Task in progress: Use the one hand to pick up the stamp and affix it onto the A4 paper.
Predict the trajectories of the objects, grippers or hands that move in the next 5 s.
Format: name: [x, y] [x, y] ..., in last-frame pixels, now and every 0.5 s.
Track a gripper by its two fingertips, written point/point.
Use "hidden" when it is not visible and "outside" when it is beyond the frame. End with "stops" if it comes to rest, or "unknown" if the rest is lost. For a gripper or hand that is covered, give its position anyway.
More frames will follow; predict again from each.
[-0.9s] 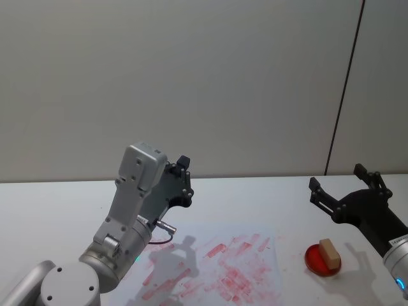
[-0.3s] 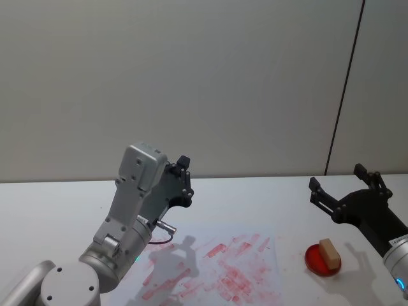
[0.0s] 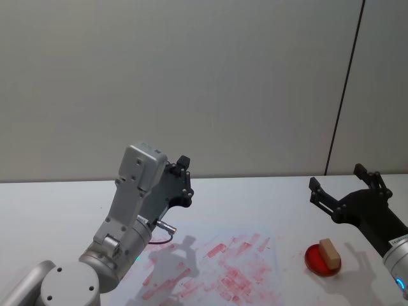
wooden block stamp: [330, 254] [330, 254] [330, 254] [330, 254] [331, 254] [331, 254] [331, 254] [327, 251] [316, 239] [295, 231] [260, 238]
robot's right gripper: [313, 179]/[355, 166] [322, 184]/[365, 170] [351, 211]/[393, 198] [337, 229]/[375, 218] [321, 239]/[357, 227] [315, 248]/[351, 236] [314, 253]/[344, 243] [322, 252]/[334, 248] [321, 246]/[329, 243] [296, 227]/[303, 223] [257, 239]/[263, 233]

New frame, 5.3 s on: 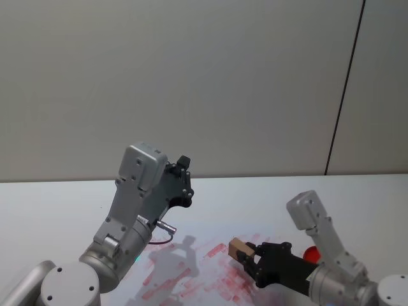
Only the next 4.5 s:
wooden block stamp: [241, 251] [238, 258] [240, 259] [242, 246] [258, 219] [293, 219] [314, 230] [323, 241] [324, 249] [325, 253]
robot's right gripper: [240, 251]/[246, 245] [236, 260]/[242, 254] [237, 260]/[243, 255] [234, 246]/[241, 241] [256, 220]/[263, 215] [296, 218]/[303, 214] [312, 230]/[320, 226] [323, 240]/[330, 236] [320, 244]/[336, 236] [314, 249]/[344, 233]

